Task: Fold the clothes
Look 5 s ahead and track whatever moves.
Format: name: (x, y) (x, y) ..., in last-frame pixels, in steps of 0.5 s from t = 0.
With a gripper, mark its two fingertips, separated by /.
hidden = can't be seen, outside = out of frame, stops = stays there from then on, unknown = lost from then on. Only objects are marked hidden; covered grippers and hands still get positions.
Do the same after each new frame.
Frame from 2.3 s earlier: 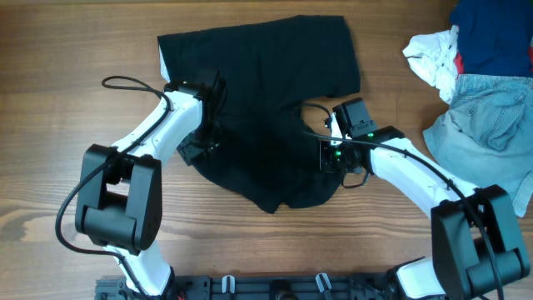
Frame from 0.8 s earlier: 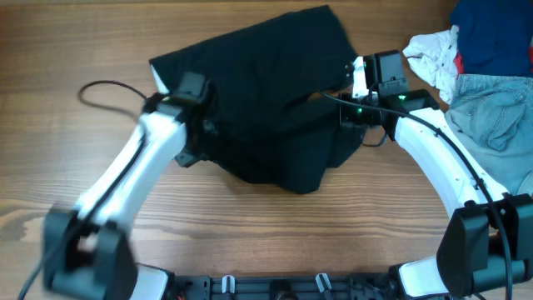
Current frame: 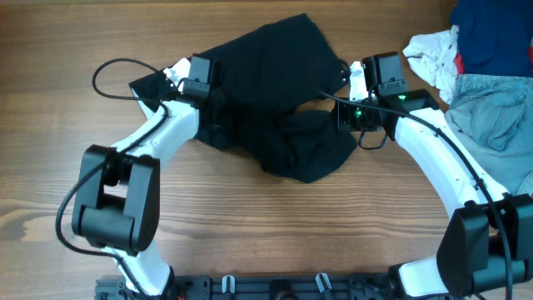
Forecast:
black shorts: (256, 96) (252, 90) (249, 89) (245, 92) (247, 91) (247, 85) (246, 82) (244, 81) stops
robot's left gripper: (205, 96)/(207, 94) (179, 74)/(207, 52) (150, 121)/(184, 92) (170, 167)/(199, 140) (180, 151)/(216, 140) (186, 124)/(206, 119) (196, 108)/(196, 108) (189, 100)/(189, 100) (186, 139)/(186, 139) (162, 119)/(185, 103) (161, 104)/(182, 89)

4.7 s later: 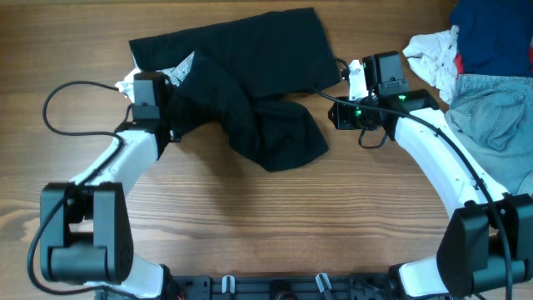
black shorts: (241, 82) (241, 82) (241, 82) (241, 86) (242, 91) (244, 94) stops
robot's left gripper: (157, 109)/(177, 92) (163, 102)/(184, 89) (180, 109)/(189, 104) (181, 103)/(181, 103) (171, 118)/(171, 118) (166, 127)/(166, 127) (155, 134)/(156, 134) stops
robot's right gripper: (331, 115)/(340, 114) (331, 115)/(340, 115) (331, 115)/(340, 115) (329, 130)/(339, 130) (315, 144)/(335, 142) (315, 140)/(324, 138) (352, 97)/(357, 97) (335, 107)/(364, 110) (307, 163)/(329, 161) (274, 165)/(305, 147) (286, 155)/(294, 151)

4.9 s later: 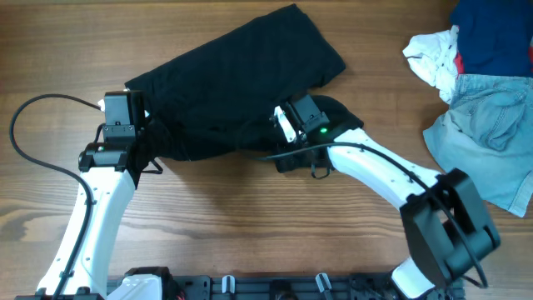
black shorts: (248, 95) (247, 95) (249, 96) (250, 97) (249, 97) (249, 97) (249, 97) (250, 99) (250, 101) (249, 105) (250, 111)
robot's left gripper: (153, 134)/(153, 134) (154, 134)/(154, 134) (153, 134)/(153, 134) (153, 134)/(153, 134) (153, 136)/(153, 136) (152, 133)/(153, 133) (152, 133)/(153, 133) (153, 134)/(153, 134) (160, 140)/(160, 140) (164, 158)/(164, 158) (161, 161)/(166, 158)
robot's right gripper: (281, 157)/(297, 148) (316, 138)/(325, 134) (309, 120)/(328, 113) (293, 161)/(319, 151) (293, 180)/(324, 174) (293, 177)/(324, 172) (288, 174)/(319, 168) (313, 179)/(314, 179) (341, 165)/(342, 165) (341, 151)/(348, 151) (325, 169)/(344, 174)

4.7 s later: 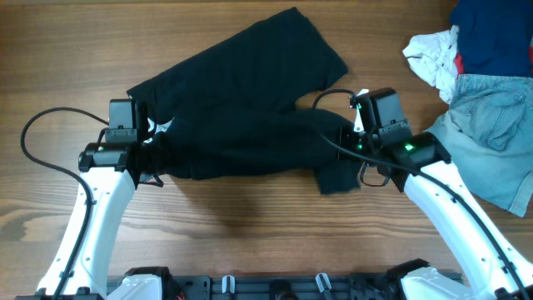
black shorts: (249, 107) (251, 114) (253, 121) (256, 127) (257, 127) (259, 127) stops
robot's left gripper: (164, 158)/(164, 158) (158, 162)/(169, 156) (158, 158)/(163, 155) (160, 156)/(161, 155) (161, 157)/(161, 157) (161, 157)/(161, 157) (162, 157)/(163, 156) (162, 158)/(166, 155) (162, 158)/(166, 155) (164, 166)/(164, 166) (175, 189)/(191, 180)
robot's right gripper: (335, 141)/(351, 142) (326, 183)/(346, 191) (329, 199)/(347, 210) (340, 210)/(340, 210) (360, 176)/(388, 177) (345, 175)/(373, 185) (352, 189)/(371, 205) (341, 202)/(363, 229) (346, 187)/(366, 216) (354, 202)/(354, 203) (349, 186)/(349, 186)

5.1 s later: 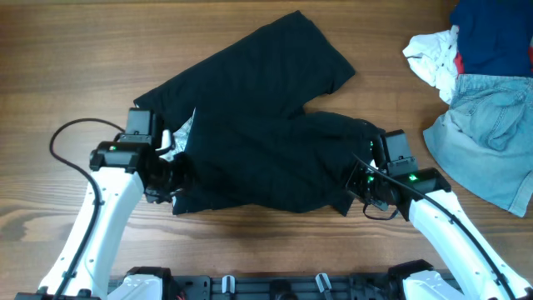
robot's left gripper: (179, 190)/(201, 180) (189, 182)/(212, 173) (187, 182)/(211, 173) (187, 180)/(210, 171) (178, 186)/(203, 175) (187, 202)/(201, 186) (184, 208)/(196, 192) (190, 204)/(190, 204) (170, 191)/(192, 167) (179, 135)/(206, 121) (176, 137)/(202, 129)
robot's right gripper: (349, 186)/(349, 186) (348, 185)/(348, 185) (348, 186)/(349, 186) (349, 186)/(349, 186) (349, 186)/(349, 186) (348, 186)/(349, 186) (348, 186)/(349, 186) (349, 186)/(349, 186) (348, 171)/(349, 171) stops

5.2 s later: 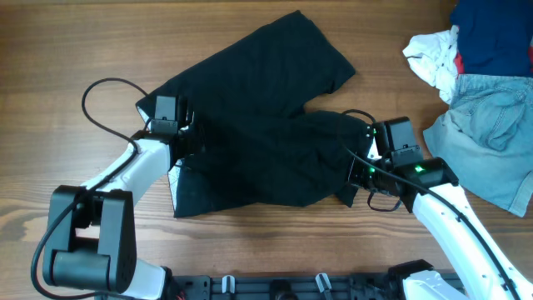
black shorts: (260, 125) (260, 127) (260, 130) (260, 133) (257, 139) (254, 148) (255, 148) (255, 148) (255, 144) (254, 134) (248, 128)
robot's left gripper: (180, 142)/(202, 138) (187, 153)/(202, 151) (194, 164)/(207, 161) (191, 178)/(191, 178) (208, 221)/(208, 221) (192, 268)/(230, 250) (199, 209)/(236, 189) (186, 144)/(218, 122) (188, 141)/(218, 119) (179, 110)/(206, 88) (161, 80)/(190, 62)
robot's right gripper: (350, 172)/(351, 173) (352, 173)/(353, 173) (352, 173)/(354, 173) (352, 172)/(354, 173) (352, 172)/(354, 173) (340, 165)/(364, 172) (331, 90)/(371, 95) (298, 75)/(330, 72) (292, 88)/(319, 82) (292, 90)/(319, 84) (291, 91)/(321, 86)

